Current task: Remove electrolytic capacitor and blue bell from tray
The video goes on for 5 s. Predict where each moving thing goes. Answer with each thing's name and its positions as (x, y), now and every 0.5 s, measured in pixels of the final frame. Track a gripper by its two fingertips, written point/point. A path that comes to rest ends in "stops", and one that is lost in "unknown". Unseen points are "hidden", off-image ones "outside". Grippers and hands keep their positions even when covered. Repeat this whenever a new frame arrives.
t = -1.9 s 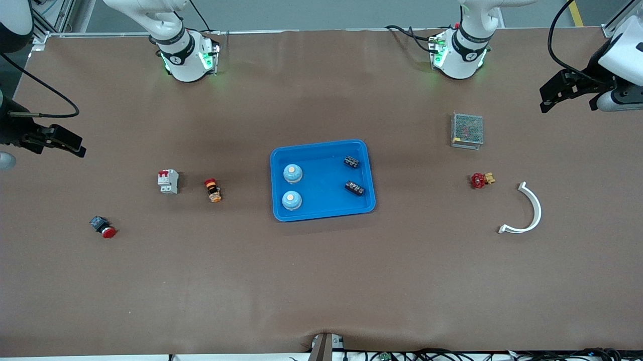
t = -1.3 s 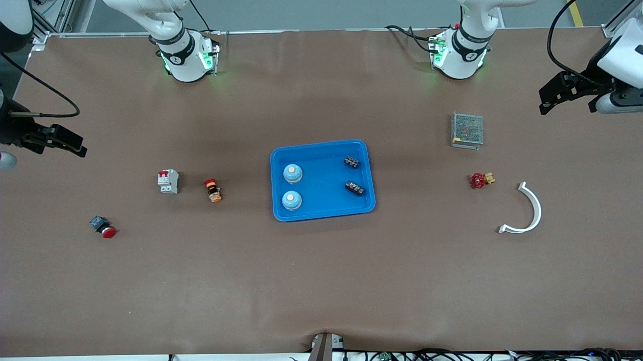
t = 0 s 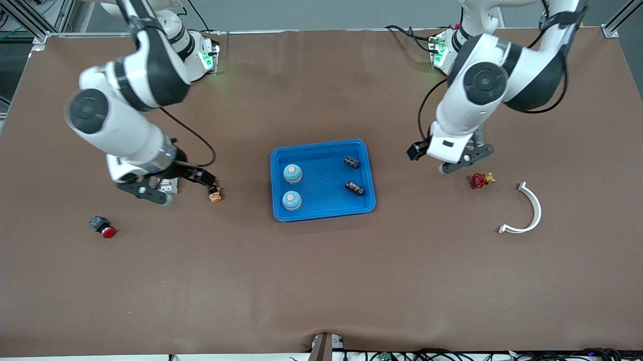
blue bell: (292, 173) (292, 173) (292, 173) (292, 173) (292, 173) (292, 173) (290, 175) (246, 188) (178, 207) (136, 218) (137, 221)
robot's left gripper: (417, 157)/(445, 144) (380, 164)/(401, 148) (359, 166)/(374, 151) (350, 166)/(362, 152) (346, 168)/(356, 154) (346, 164)/(351, 157) (345, 164)/(350, 156) (367, 164)/(372, 156) (404, 161)/(411, 153) (430, 156)/(438, 150) (448, 162)/(456, 156)
robot's right gripper: (182, 175)/(211, 184) (242, 176)/(269, 185) (271, 168)/(297, 174) (282, 170)/(307, 175) (281, 174)/(306, 178) (284, 171)/(306, 175) (287, 171)/(304, 175) (245, 179)/(265, 182) (167, 203)/(188, 205) (126, 216)/(145, 216) (127, 220)/(146, 220)

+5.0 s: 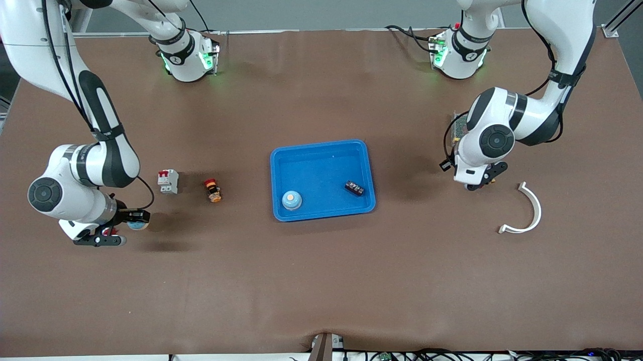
robot's left gripper: (448, 162)/(456, 156) (459, 171)/(467, 166) (458, 173)/(466, 168) (453, 180)/(473, 166) (433, 188)/(453, 170) (396, 192)/(410, 170) (354, 195)/(365, 174) (348, 192)/(356, 176) (346, 190)/(353, 177) (347, 191)/(351, 183) (347, 193)/(352, 185)
robot's right gripper: (127, 220)/(146, 220) (123, 223)/(141, 223) (123, 226)/(141, 226) (122, 226)/(144, 226) (137, 216)/(162, 219) (185, 215)/(211, 216) (255, 201)/(280, 204) (274, 193)/(299, 197) (280, 193)/(304, 197) (281, 197)/(306, 202) (284, 201)/(301, 204)

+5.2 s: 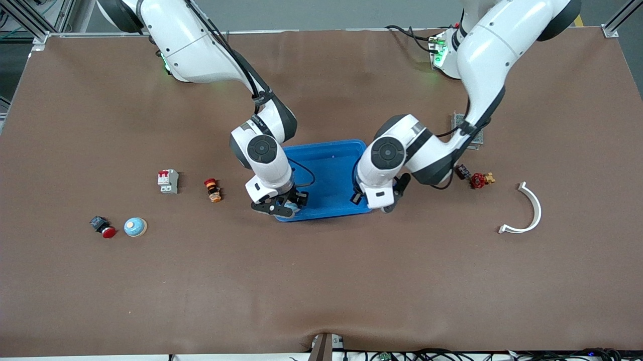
blue bell: (289, 205) (272, 211) (213, 233) (181, 239) (178, 235) stops
robot's left gripper: (358, 195)/(363, 186) (402, 196)/(408, 188) (443, 201)/(450, 193) (470, 205)/(478, 199) (482, 206)/(490, 201) (479, 205)/(488, 200) (477, 208)/(490, 200) (478, 215)/(501, 201) (483, 221)/(508, 206) (494, 217)/(524, 203) (492, 207)/(524, 193)
robot's right gripper: (283, 202)/(300, 205) (267, 207)/(285, 211) (203, 234)/(222, 235) (166, 240)/(185, 240) (168, 236)/(186, 236) (167, 234)/(185, 234) (164, 231)/(185, 230) (136, 219)/(165, 218) (89, 189)/(124, 190) (36, 177)/(77, 181) (7, 166)/(50, 173)

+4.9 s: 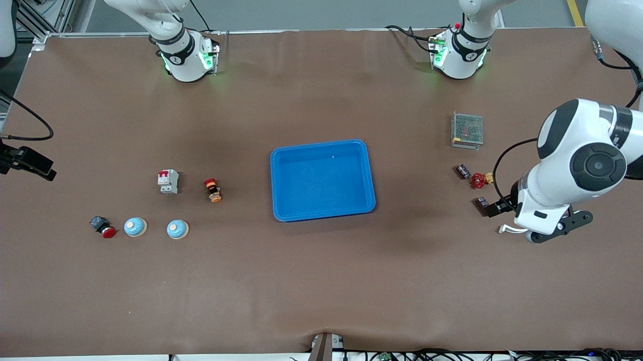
robot's left gripper: (493, 210)/(525, 196) (494, 199)/(528, 185) (498, 182)/(534, 167) (516, 158)/(555, 144) (528, 144)/(570, 133) (541, 139)/(584, 130) (546, 135)/(590, 126) (548, 132)/(592, 127) (555, 133)/(600, 128) stops
robot's right gripper: (10, 171)/(52, 177) (4, 164)/(46, 170) (13, 162)/(53, 168) (21, 158)/(60, 163) (23, 157)/(62, 161) (24, 158)/(64, 160) stops

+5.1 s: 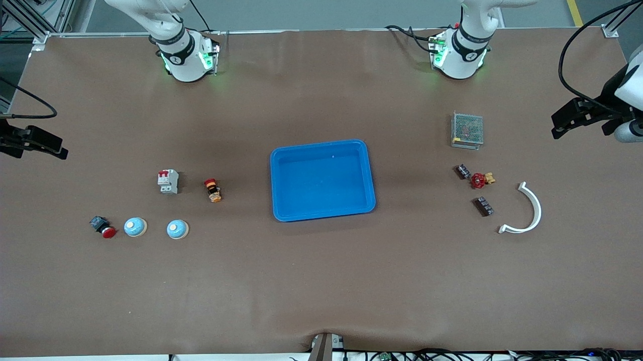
robot's left gripper: (555, 136)/(601, 132) (557, 136)/(603, 132) (560, 135)/(606, 131) (560, 135)/(606, 131) (559, 135)/(605, 131) (559, 135)/(605, 131) (561, 134)/(607, 130) (554, 130)/(600, 126) (543, 126)/(588, 123) (540, 117)/(584, 115) (541, 116)/(585, 114)

